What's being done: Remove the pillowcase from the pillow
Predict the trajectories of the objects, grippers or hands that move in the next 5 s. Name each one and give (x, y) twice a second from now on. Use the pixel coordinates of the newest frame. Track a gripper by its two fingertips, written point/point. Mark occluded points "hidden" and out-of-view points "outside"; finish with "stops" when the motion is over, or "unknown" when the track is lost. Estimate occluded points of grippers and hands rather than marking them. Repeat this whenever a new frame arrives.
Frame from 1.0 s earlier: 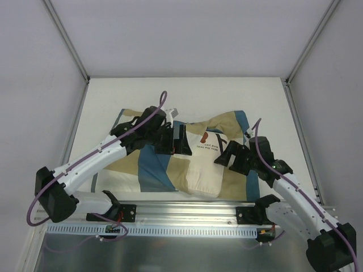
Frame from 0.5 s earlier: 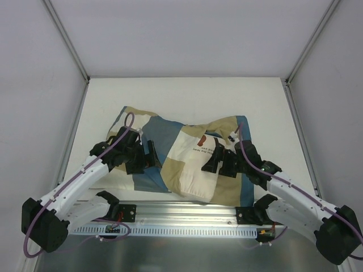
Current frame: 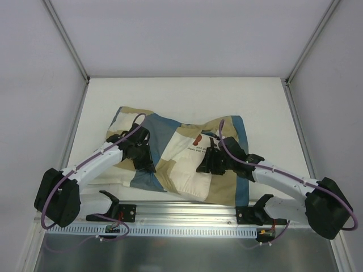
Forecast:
blue, tan and white checked pillowcase: (176, 157) (184, 145) (194, 146) (208, 141) (206, 140) (201, 141) (183, 143) (162, 136) (161, 149) stops
cream pillow with bear print: (171, 159) (193, 145) (215, 147) (226, 143) (224, 144) (220, 146) (213, 149) (215, 144) (200, 166) (197, 168) (197, 168)
robot's left gripper: (154, 171)/(155, 170) (157, 157)/(157, 157) (144, 155)/(160, 147) (137, 159)/(154, 151) (144, 146)/(158, 133) (156, 140)/(158, 138) (115, 131)/(116, 131) (80, 139)/(80, 139) (87, 151)/(91, 139) (135, 114)/(153, 107) (201, 121)/(219, 124)
robot's right gripper: (197, 170)/(203, 171) (224, 150)/(225, 150) (249, 154)/(249, 154) (256, 150)/(256, 150) (253, 154)/(253, 154) (250, 156)/(251, 156) (253, 156)/(254, 156) (261, 150)/(261, 151) (241, 181)/(242, 181) (239, 177)/(240, 178) (239, 178)/(240, 178)

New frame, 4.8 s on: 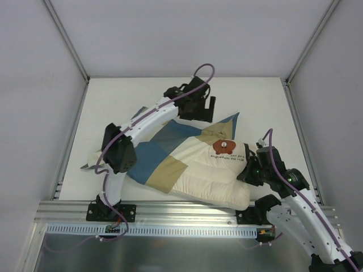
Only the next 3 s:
blue, tan and white checked pillowcase: (161, 151) (161, 151) (157, 152) (145, 141) (123, 134) (114, 135) (114, 135)
cream pillow with bear print: (197, 168) (196, 169) (200, 168) (214, 155) (259, 151) (257, 135) (245, 124)
robot's left gripper: (191, 118)/(210, 121) (209, 128)/(226, 132) (201, 132)/(201, 132) (133, 99)/(134, 99) (98, 91)/(98, 90) (108, 95)/(128, 86) (123, 129)/(145, 125)
robot's right gripper: (239, 178)/(240, 178) (238, 179)/(239, 179) (238, 178)/(239, 178) (247, 168)/(248, 168) (290, 168)/(291, 169) (267, 163)/(267, 164) (244, 146)/(263, 156)

